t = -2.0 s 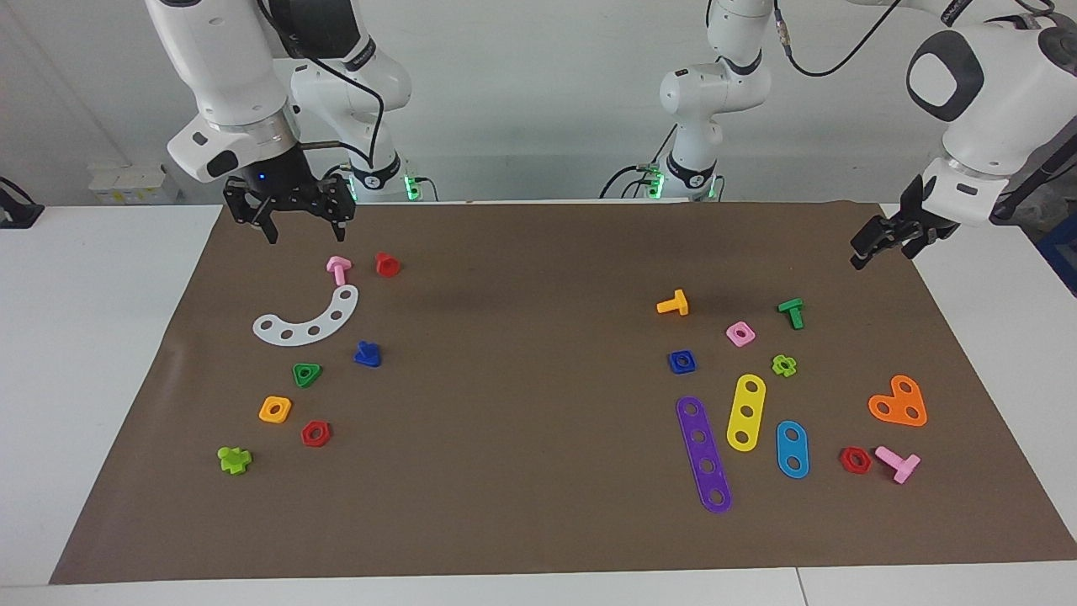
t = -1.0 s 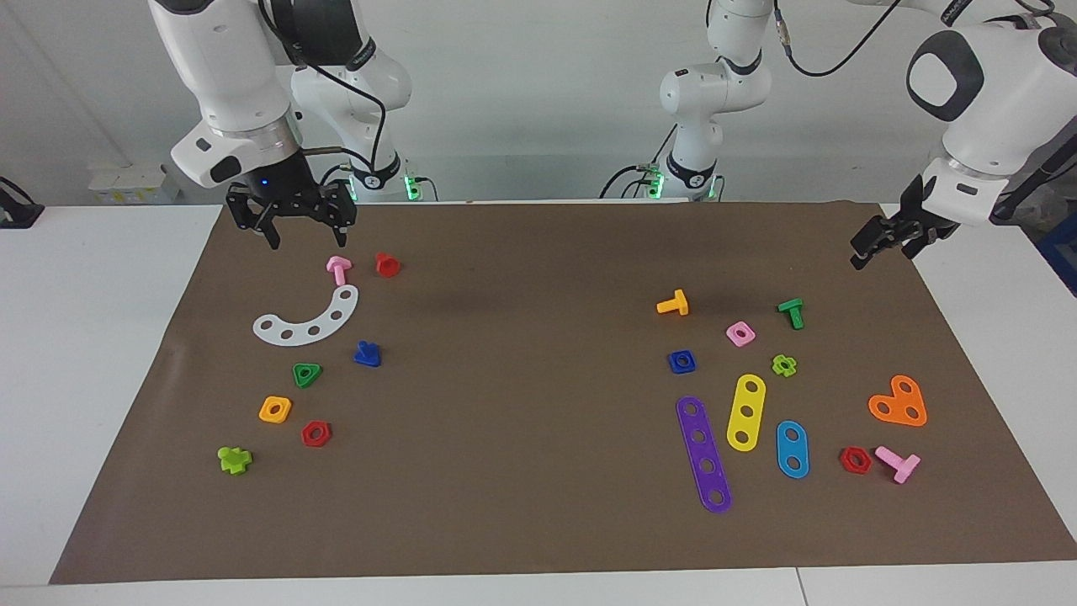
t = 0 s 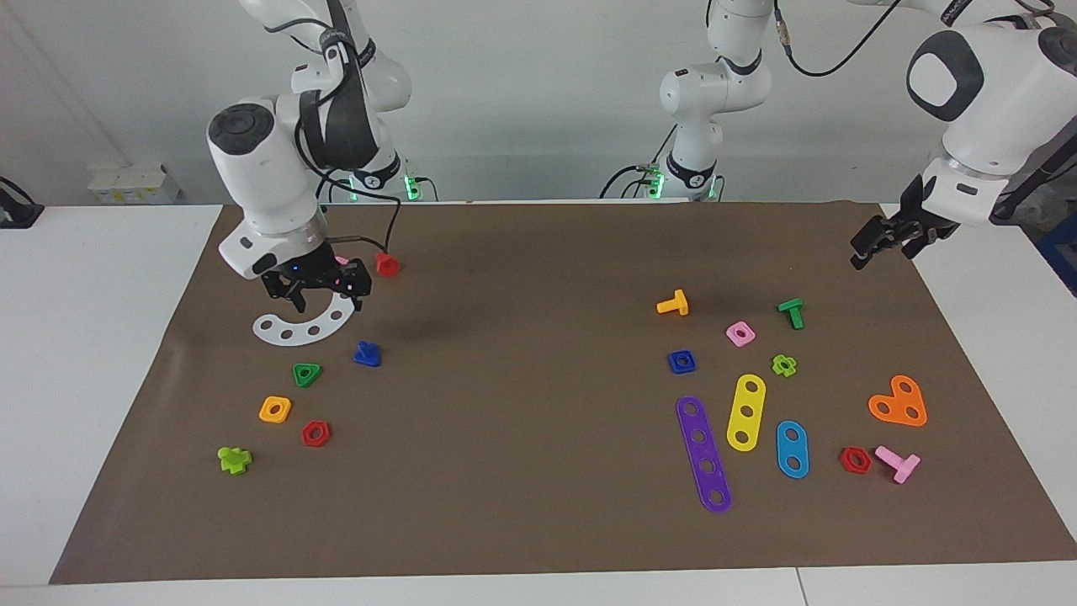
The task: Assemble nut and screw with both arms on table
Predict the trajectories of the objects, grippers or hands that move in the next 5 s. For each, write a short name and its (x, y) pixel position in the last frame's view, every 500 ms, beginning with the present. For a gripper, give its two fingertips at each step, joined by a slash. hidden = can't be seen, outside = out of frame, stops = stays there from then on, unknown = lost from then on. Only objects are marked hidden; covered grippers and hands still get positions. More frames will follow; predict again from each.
blue screw with triangular head: (367, 353) (367, 353) (367, 353) (367, 353) (367, 353) (370, 353) (371, 353) (405, 349) (480, 338) (542, 332) (543, 339)
robot's left gripper: (861, 263)/(909, 253) (861, 263)/(909, 253) (861, 263)/(909, 253) (861, 263)/(909, 253) (861, 263)/(909, 253) (861, 263)/(909, 253) (861, 263)/(909, 253) (861, 263)/(909, 253) (861, 263)/(909, 253) (850, 259)/(900, 249) (823, 259)/(875, 254)
robot's right gripper: (303, 308)/(356, 306) (325, 355)/(370, 354) (343, 360)/(382, 358) (350, 359)/(386, 357) (351, 358)/(387, 355) (355, 356)/(384, 353) (363, 354)/(372, 353) (387, 353)/(397, 351) (483, 336)/(493, 335) (542, 331)/(551, 331) (539, 339)/(548, 340)

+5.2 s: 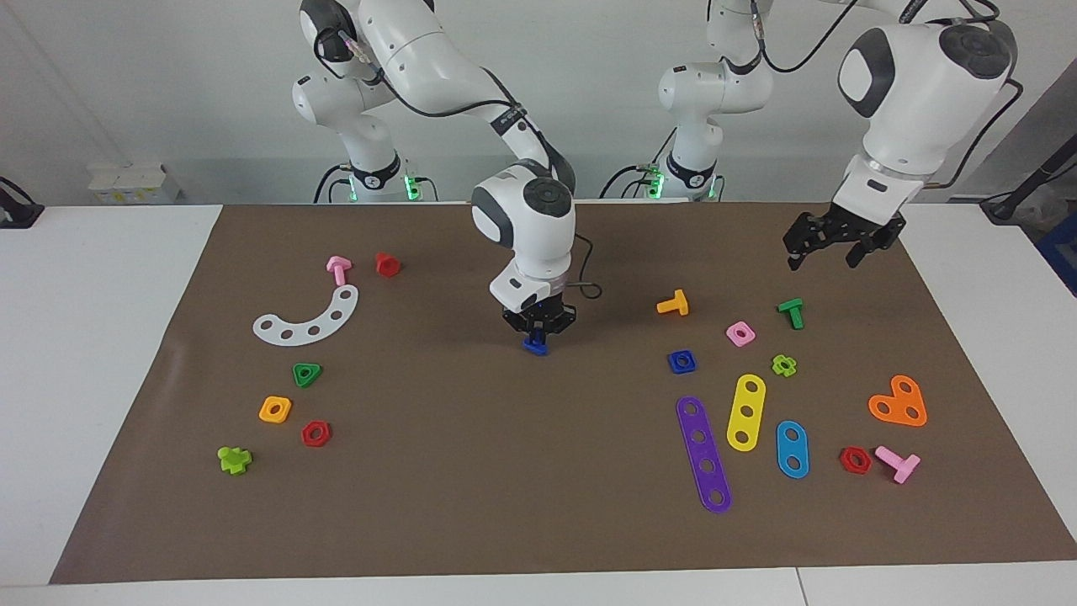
blue square nut: (682, 360) (682, 360) (682, 360) (682, 360) (684, 363) (676, 365) (595, 350) (535, 331) stops
robot's left gripper: (795, 265)/(849, 262) (732, 327)/(781, 326) (682, 363)/(724, 360) (670, 375)/(707, 371) (674, 365)/(701, 362) (676, 370)/(697, 368) (575, 350)/(597, 350) (516, 331)/(538, 332) (519, 333)/(541, 334) (520, 338)/(548, 338) (545, 340)/(590, 336)
robot's right gripper: (531, 342)/(540, 343) (503, 346)/(534, 349) (409, 322)/(460, 331) (313, 300)/(367, 308) (262, 277)/(320, 284) (256, 242)/(315, 249) (257, 233)/(318, 238) stops

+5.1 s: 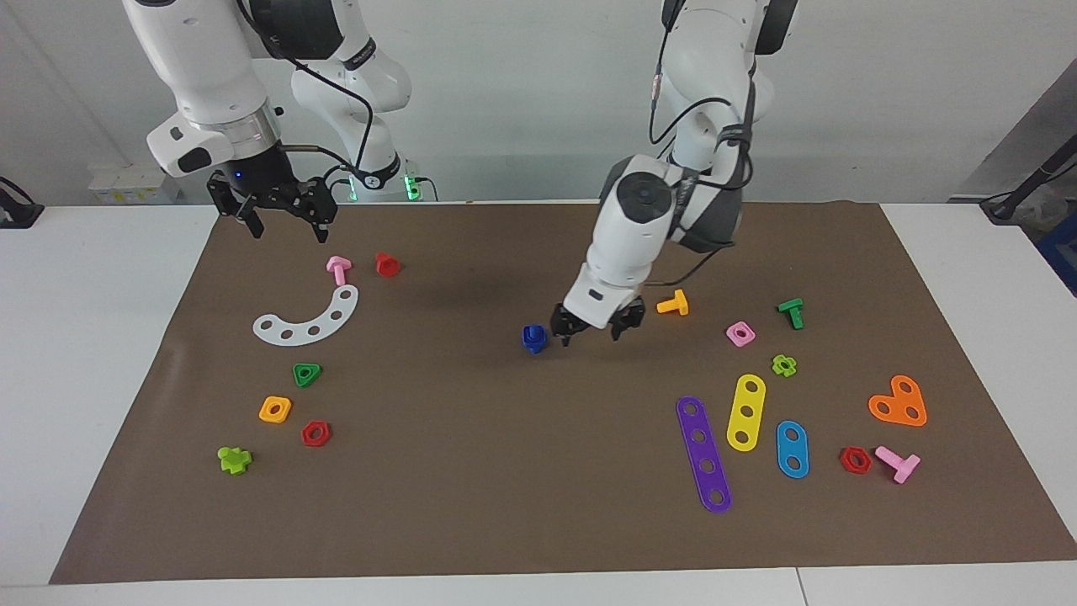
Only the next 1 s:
robot's left gripper: (565, 342)/(610, 336) (737, 323)/(779, 312) (773, 292)/(818, 284)

